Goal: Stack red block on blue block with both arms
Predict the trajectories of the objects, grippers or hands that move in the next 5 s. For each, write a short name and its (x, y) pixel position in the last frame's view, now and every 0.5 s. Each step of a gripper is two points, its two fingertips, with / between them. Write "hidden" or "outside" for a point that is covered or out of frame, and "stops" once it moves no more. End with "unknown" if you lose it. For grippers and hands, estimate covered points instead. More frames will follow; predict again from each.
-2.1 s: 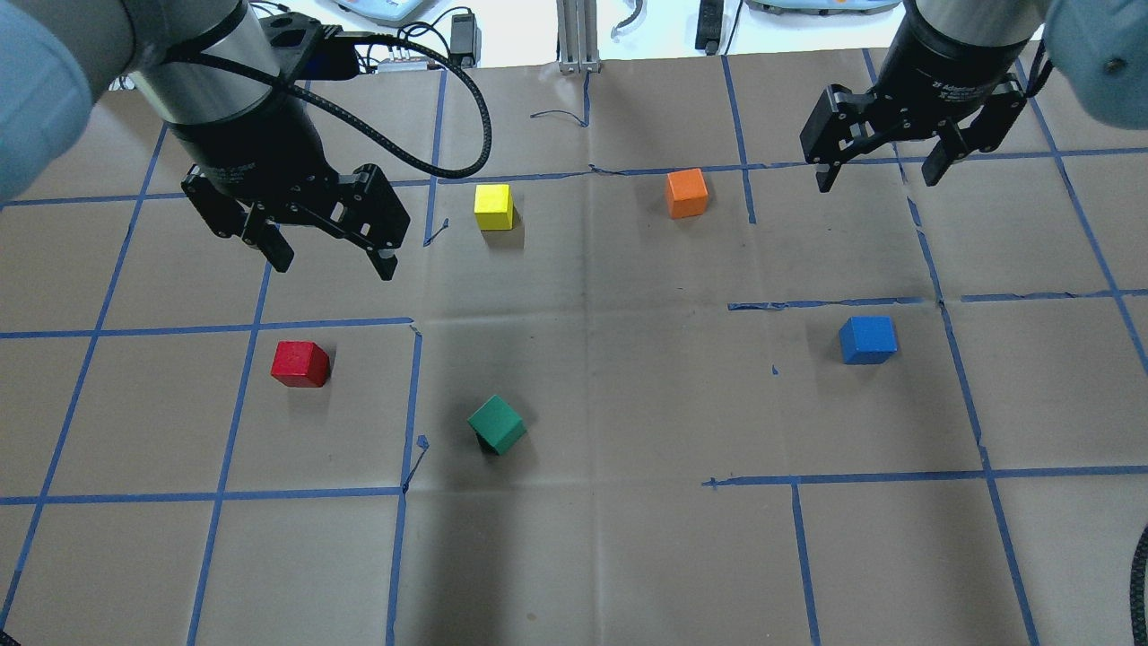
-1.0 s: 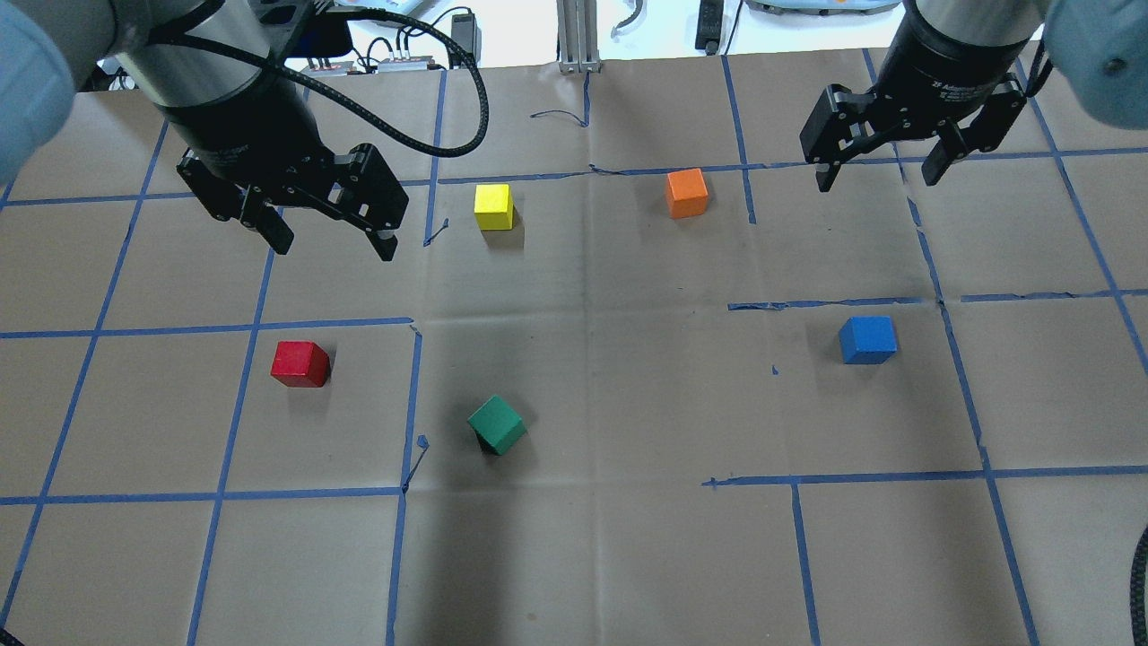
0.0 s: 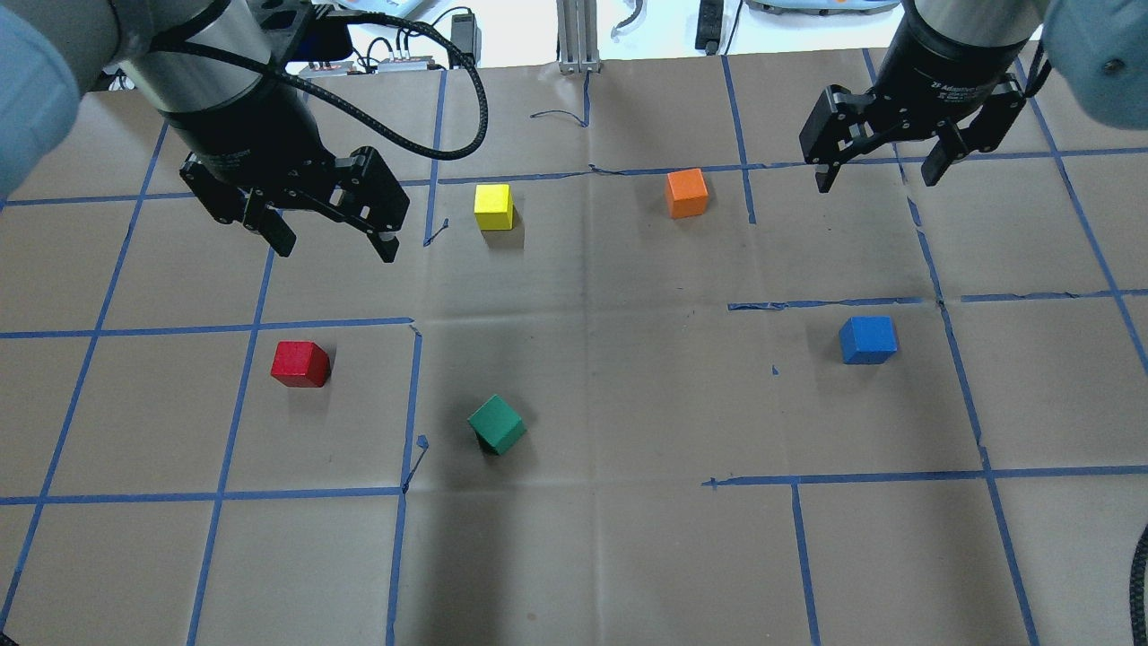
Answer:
robot's left gripper: (295, 250)/(389, 254) (296, 252)/(389, 256) (301, 248)/(393, 252) (323, 239)/(408, 244) (295, 235)/(371, 241) (268, 250)/(335, 254) (276, 293)/(336, 296) (275, 330)/(336, 332) (264, 350)/(324, 353) (268, 363)/(325, 364) (272, 370)/(307, 372)

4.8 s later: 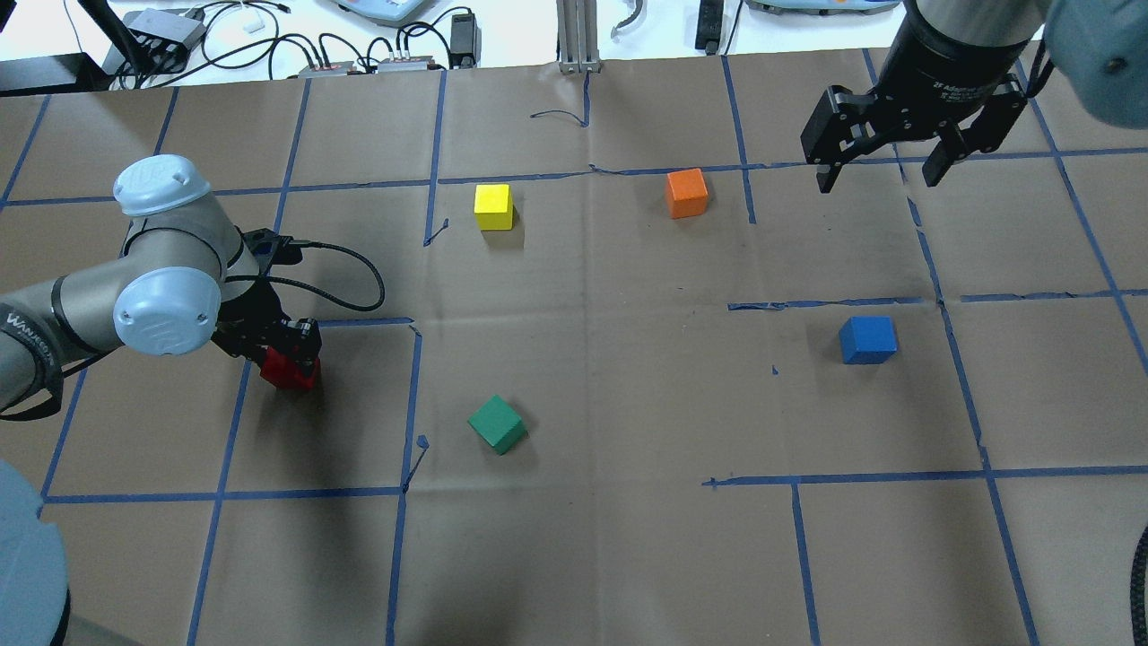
red block: (291, 366) (287, 337) (403, 292) (524, 271) (592, 279) (595, 295) (597, 304) stops
robot's left gripper: (270, 370)/(311, 372) (272, 347)/(308, 349) (359, 294)/(400, 296) (519, 263)/(559, 267) (580, 283)/(617, 287) (581, 301)/(616, 306) (580, 307)/(616, 311) (579, 311)/(616, 315) (566, 296)/(628, 302) (491, 242)/(562, 245) (351, 232)/(437, 242)

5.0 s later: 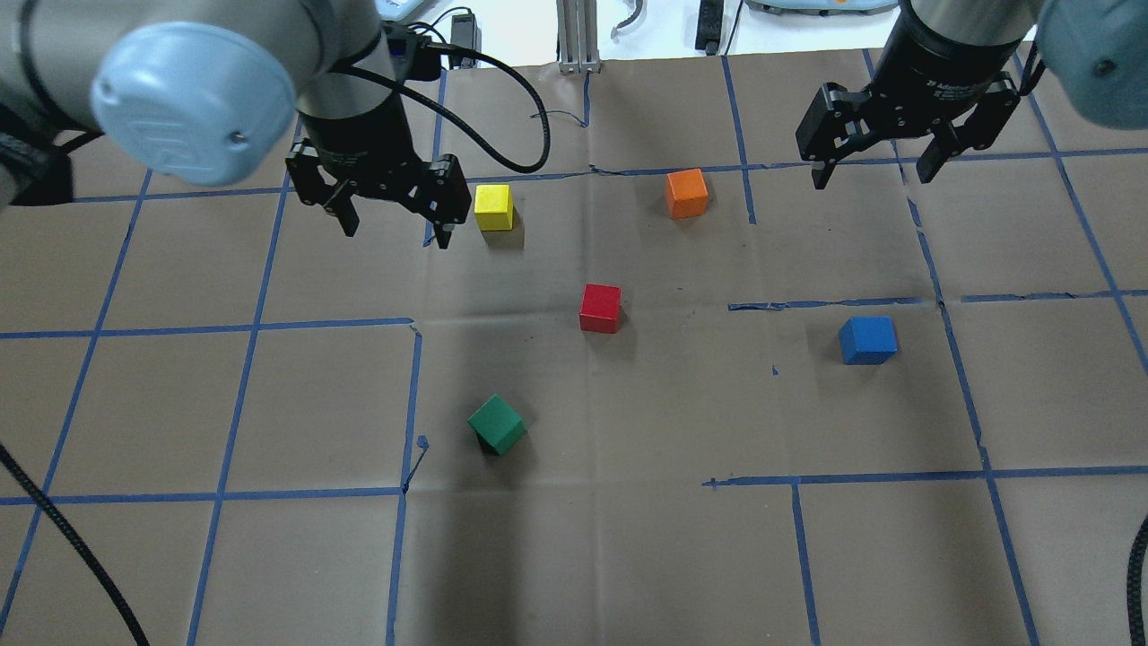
red block: (601, 309) (601, 309) (601, 309) (601, 309) (601, 309) (601, 309) (601, 309) (603, 309) (610, 293) (668, 277) (788, 280)
robot's left gripper: (358, 231)/(442, 241) (286, 236)/(375, 250) (276, 237)/(364, 252) (276, 236)/(364, 251) (276, 236)/(364, 251) (276, 237)/(363, 253) (276, 241)/(364, 256) (274, 242)/(362, 257) (271, 244)/(360, 257) (248, 247)/(338, 254) (244, 250)/(334, 256)
robot's right gripper: (821, 180)/(917, 175) (799, 167)/(894, 169) (705, 171)/(789, 174) (598, 209)/(669, 214) (561, 260)/(625, 262) (576, 284)/(639, 286) (574, 301)/(635, 304) (584, 303)/(630, 306) (591, 300)/(627, 302) (624, 250)/(665, 254) (729, 252)/(774, 253)

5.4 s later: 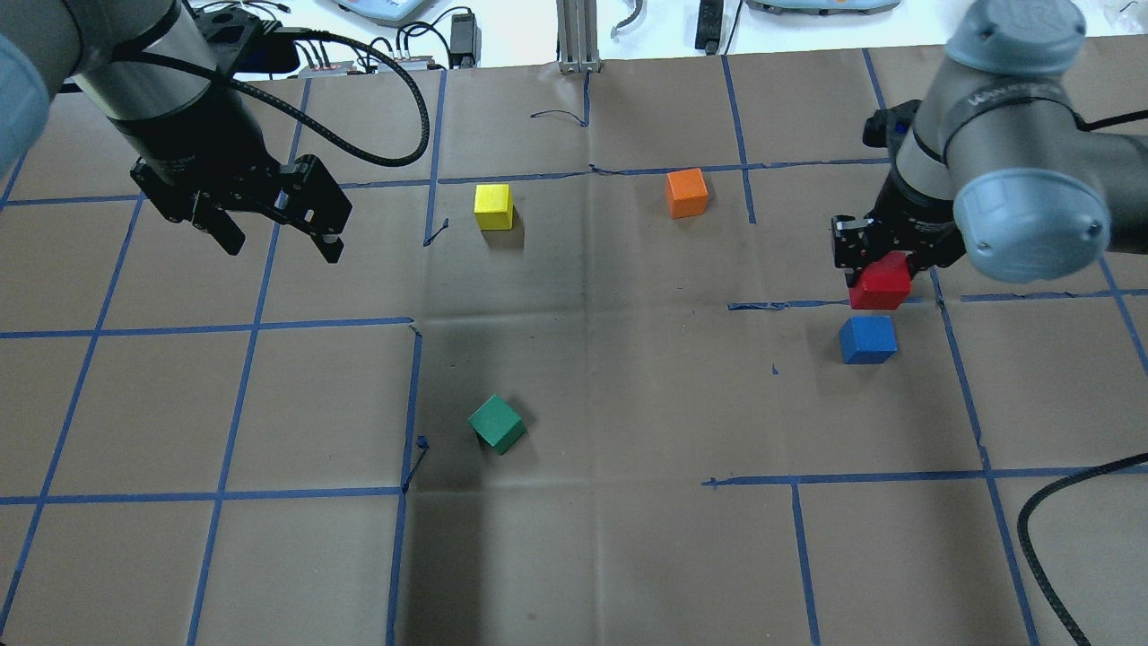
red block: (881, 282) (896, 297) (888, 305) (884, 309) (883, 310) (884, 312) (885, 320) stops
robot's right gripper: (850, 277)/(896, 278) (886, 297)/(932, 298) (870, 299)/(912, 300) (859, 306)/(901, 307) (860, 306)/(901, 306) (861, 308)/(902, 306) (860, 315)/(900, 314) (863, 323)/(904, 321) stops

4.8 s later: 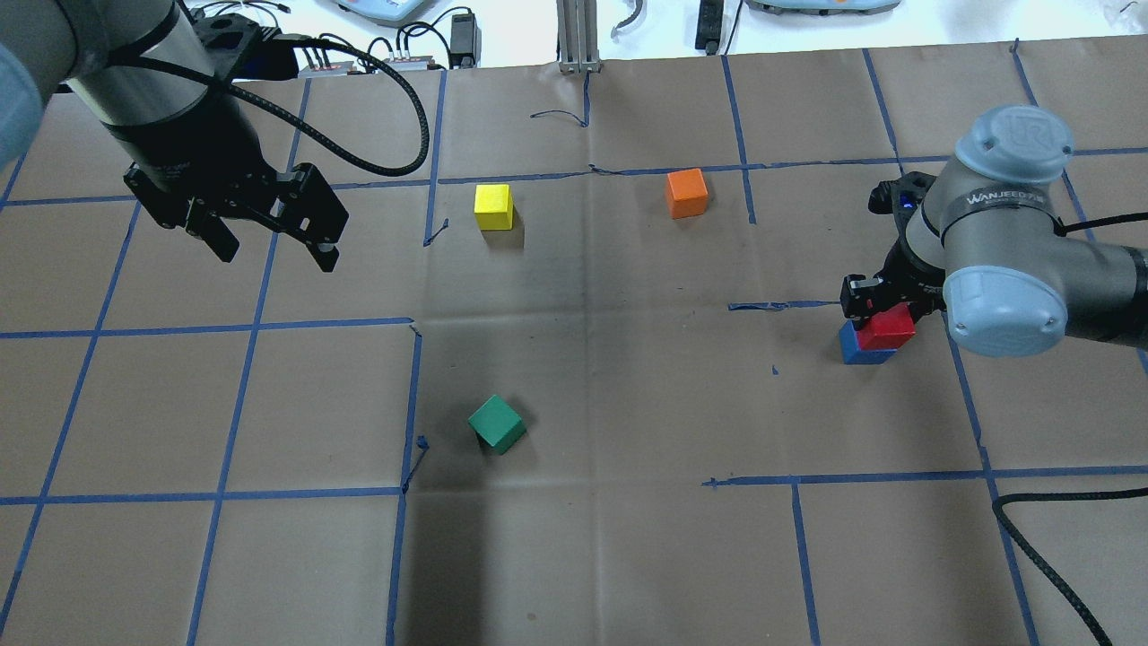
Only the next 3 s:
robot's right gripper: (860, 321)/(904, 319) (854, 313)/(924, 309) (876, 292)/(955, 288) (880, 235)/(970, 230) (834, 208)/(932, 200) stops

